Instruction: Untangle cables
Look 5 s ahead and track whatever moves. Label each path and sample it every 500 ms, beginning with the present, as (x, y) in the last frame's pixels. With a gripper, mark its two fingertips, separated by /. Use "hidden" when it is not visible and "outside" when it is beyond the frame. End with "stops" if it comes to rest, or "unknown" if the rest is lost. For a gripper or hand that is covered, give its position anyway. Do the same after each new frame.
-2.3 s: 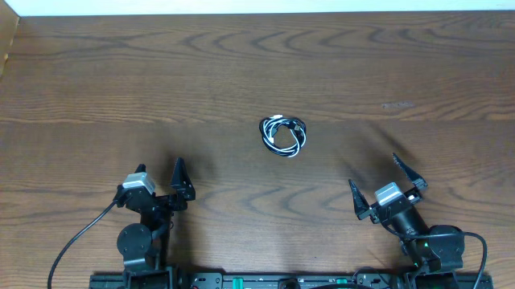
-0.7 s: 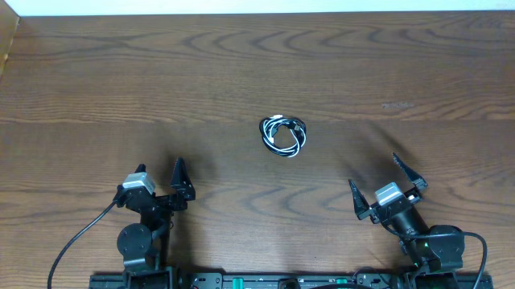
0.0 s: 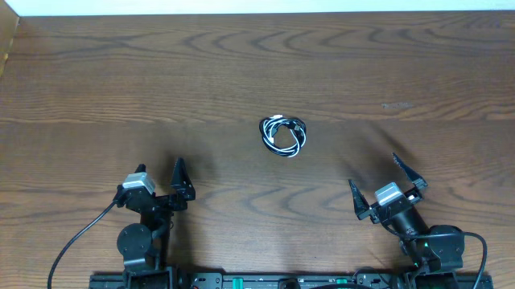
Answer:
robot's left gripper: (146, 165)/(182, 160) (146, 165)/(182, 160) (146, 165)/(182, 160) (146, 165)/(182, 160) (147, 165)/(182, 159) (143, 164)/(176, 156) (146, 156)/(177, 144) (155, 136)/(185, 123) (162, 104)/(191, 93) (189, 119)/(217, 108) (196, 127)/(226, 118)

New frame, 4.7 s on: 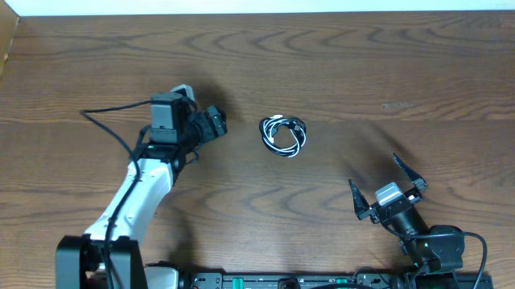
robot's left gripper: (195, 124)/(224, 115) (196, 127)/(226, 118) (196, 127)/(226, 118) (204, 126)/(235, 118) (215, 118)/(233, 113) (203, 116)/(222, 108) (212, 124)/(233, 117) (238, 142)/(252, 136) (250, 144)/(263, 138) (256, 134)/(268, 129) (264, 141)/(278, 136)
robot's right gripper: (351, 181)/(390, 157) (351, 181)/(390, 157) (351, 180)/(390, 156) (342, 190)/(377, 161) (354, 168)/(396, 143) (343, 101)/(380, 83) (330, 92)/(332, 91) (305, 116)/(310, 114) (298, 131)/(307, 131) stops

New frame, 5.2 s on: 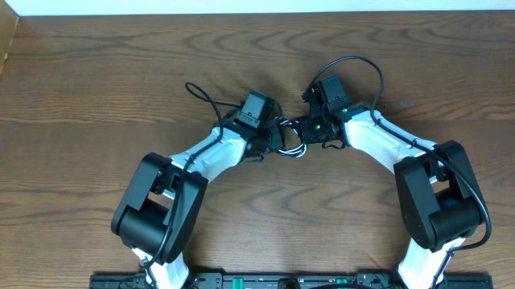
coiled white cable: (288, 137) (292, 140) (291, 124) (301, 122) (300, 121) (299, 121) (297, 122) (293, 123) (294, 124) (285, 131) (280, 135)
coiled black cable: (287, 137) (291, 140) (292, 124) (302, 121) (302, 120) (301, 120) (298, 121) (295, 123) (295, 124) (286, 131) (280, 135)
robot's left gripper: (270, 144)/(284, 140) (276, 141)/(277, 140) (275, 119)/(277, 119) (285, 112)/(287, 112) (284, 112)/(285, 113) stops
robot's right gripper: (299, 133)/(305, 133) (295, 136)/(309, 135) (313, 105)/(322, 106) (306, 111)/(308, 111) (310, 108)/(310, 107) (316, 110)/(316, 111) (312, 113)/(312, 113) (299, 119)/(304, 117) (315, 113)/(317, 113) (299, 127)/(299, 127) (290, 131)/(294, 129)

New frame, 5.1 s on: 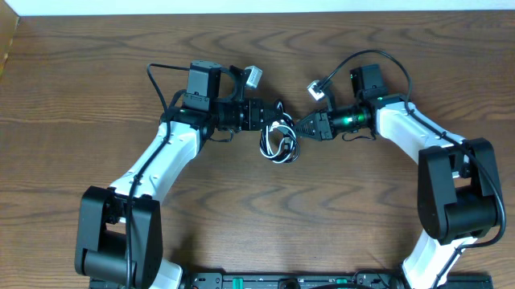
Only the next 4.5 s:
coiled white cable: (279, 136) (281, 137) (283, 138) (285, 140) (286, 145) stops
coiled black cable: (279, 136) (281, 137) (283, 138) (285, 140) (286, 145) stops
robot's left gripper: (281, 114)/(282, 114) (270, 107)/(271, 107) (275, 110)/(276, 109) (262, 110)/(273, 102) (257, 110)/(265, 101) (267, 118)/(274, 109) (268, 115)/(278, 108) (276, 121)/(283, 117) (279, 102)/(280, 102) (261, 117)/(262, 116)
robot's right gripper: (292, 130)/(296, 128) (302, 117)/(305, 114) (269, 143)/(274, 138) (270, 149)/(270, 149) (274, 166)/(274, 166) (278, 167)/(278, 167) (278, 167)/(278, 167) (278, 168)/(278, 168) (281, 166)/(281, 166) (287, 171)/(289, 159)

